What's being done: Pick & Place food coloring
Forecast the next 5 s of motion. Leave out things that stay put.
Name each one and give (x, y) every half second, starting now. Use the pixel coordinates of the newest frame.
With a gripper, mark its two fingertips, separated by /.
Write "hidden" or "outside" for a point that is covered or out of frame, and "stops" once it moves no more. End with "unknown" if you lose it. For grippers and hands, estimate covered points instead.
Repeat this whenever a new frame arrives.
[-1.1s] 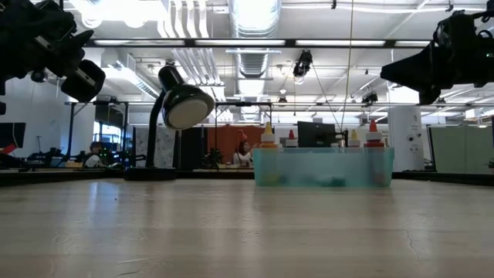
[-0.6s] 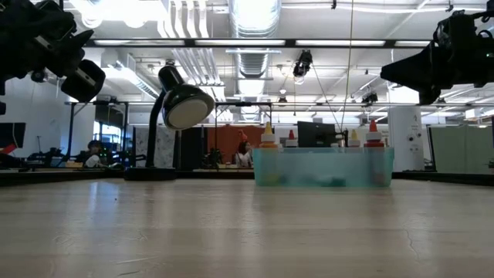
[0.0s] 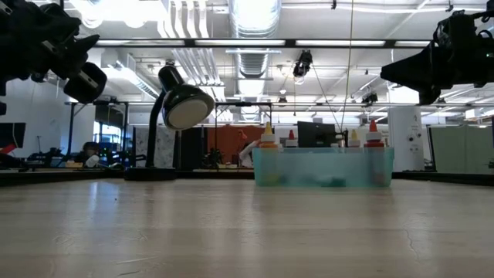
robot's left gripper: (94, 44)/(83, 33) (95, 46)/(85, 35) (95, 48)/(85, 36) (96, 54)/(87, 43) stops

